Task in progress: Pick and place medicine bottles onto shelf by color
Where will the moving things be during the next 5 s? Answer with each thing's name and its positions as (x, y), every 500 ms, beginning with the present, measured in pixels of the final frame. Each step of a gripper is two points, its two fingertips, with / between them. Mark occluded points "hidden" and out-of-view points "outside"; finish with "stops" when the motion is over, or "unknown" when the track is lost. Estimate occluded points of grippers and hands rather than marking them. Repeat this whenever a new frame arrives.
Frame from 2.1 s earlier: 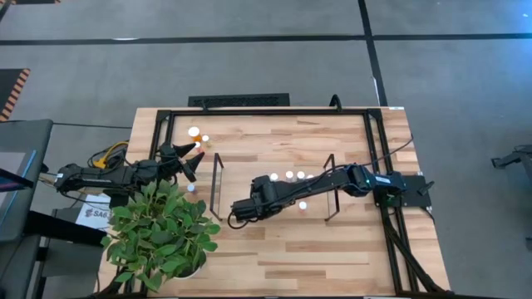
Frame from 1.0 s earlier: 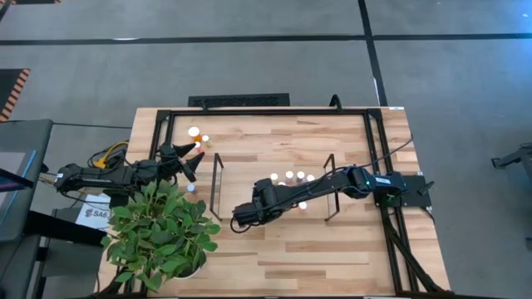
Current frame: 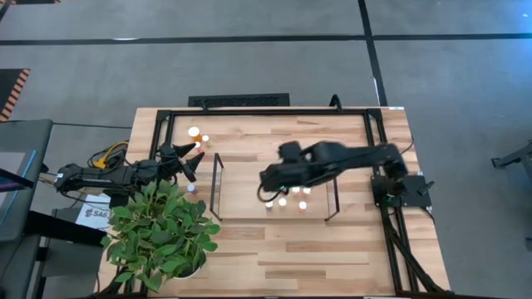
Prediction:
robot's left gripper: (196, 144)/(204, 152) (196, 144)/(204, 152) (196, 144)/(204, 152) (196, 144)/(204, 152) (196, 144)/(204, 152) (196, 144)/(204, 152) (196, 144)/(204, 152) (196, 144)/(204, 152) (196, 144)/(204, 152) (194, 142)/(203, 151) (178, 135)/(187, 135)
robot's right gripper: (273, 178)/(288, 174) (285, 152)/(298, 145) (292, 142)/(301, 136) (317, 138)/(320, 133) (333, 137)/(335, 130) (334, 139)/(337, 133) (332, 141)/(334, 138) stops

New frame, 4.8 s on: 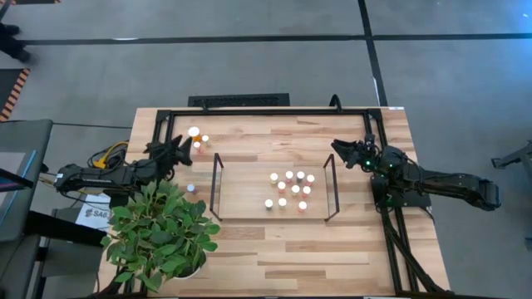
robot's left gripper: (182, 135)/(191, 138) (174, 134)/(182, 132) (172, 126)/(180, 125) (182, 121)/(192, 120) (198, 148)/(211, 146) (198, 158)/(211, 154) (202, 148)/(214, 142) (204, 146)/(216, 141) (199, 139)/(212, 134) stops

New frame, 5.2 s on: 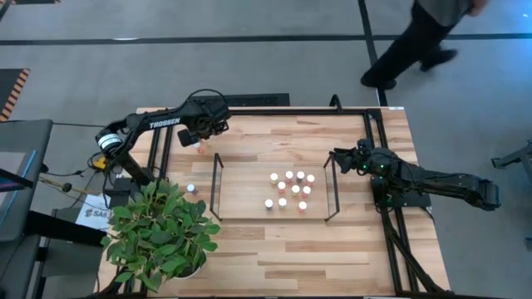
robot's left gripper: (200, 138)/(212, 133) (199, 136)/(211, 131) (199, 137)/(212, 132) (200, 140)/(212, 135) (200, 142)/(212, 138) (202, 141)/(210, 138) (205, 140)/(211, 138) (212, 127)/(218, 126) (230, 121)/(236, 121) (249, 131)/(255, 132) (253, 146)/(258, 149)

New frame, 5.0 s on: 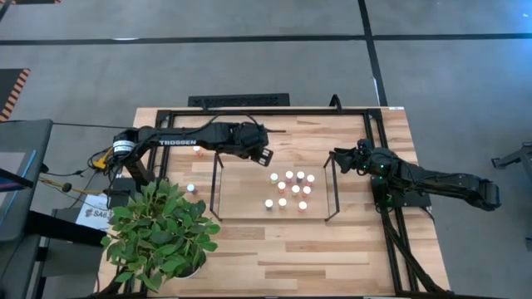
robot's left gripper: (253, 147)/(258, 150) (255, 160)/(261, 164) (257, 171)/(261, 176) (258, 173)/(262, 177) (259, 173)/(263, 178) (258, 170)/(265, 177) (252, 142)/(260, 150) (219, 130)/(230, 134) (202, 134)/(213, 136) (189, 150)/(199, 146) (191, 149)/(201, 146)

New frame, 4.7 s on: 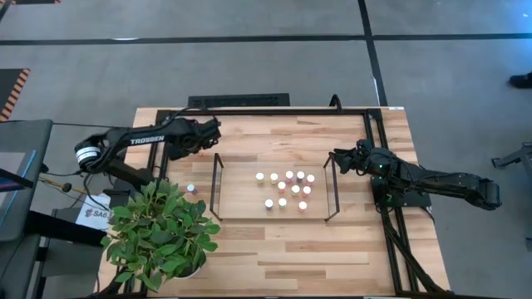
robot's left gripper: (191, 149)/(201, 145) (192, 150)/(201, 146) (193, 154)/(202, 150) (197, 155)/(207, 152) (195, 148)/(205, 146) (193, 150)/(203, 148) (196, 150)/(202, 148) (197, 145)/(203, 144) (194, 147)/(201, 146) (195, 148)/(200, 147) (199, 134)/(203, 133)

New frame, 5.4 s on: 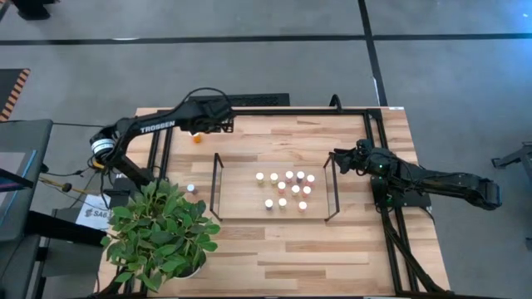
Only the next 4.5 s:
robot's left gripper: (208, 124)/(213, 124) (229, 131)/(234, 132) (236, 141)/(240, 143) (235, 165)/(239, 168) (240, 177)/(244, 181) (240, 183)/(245, 187) (245, 186)/(248, 190) stops

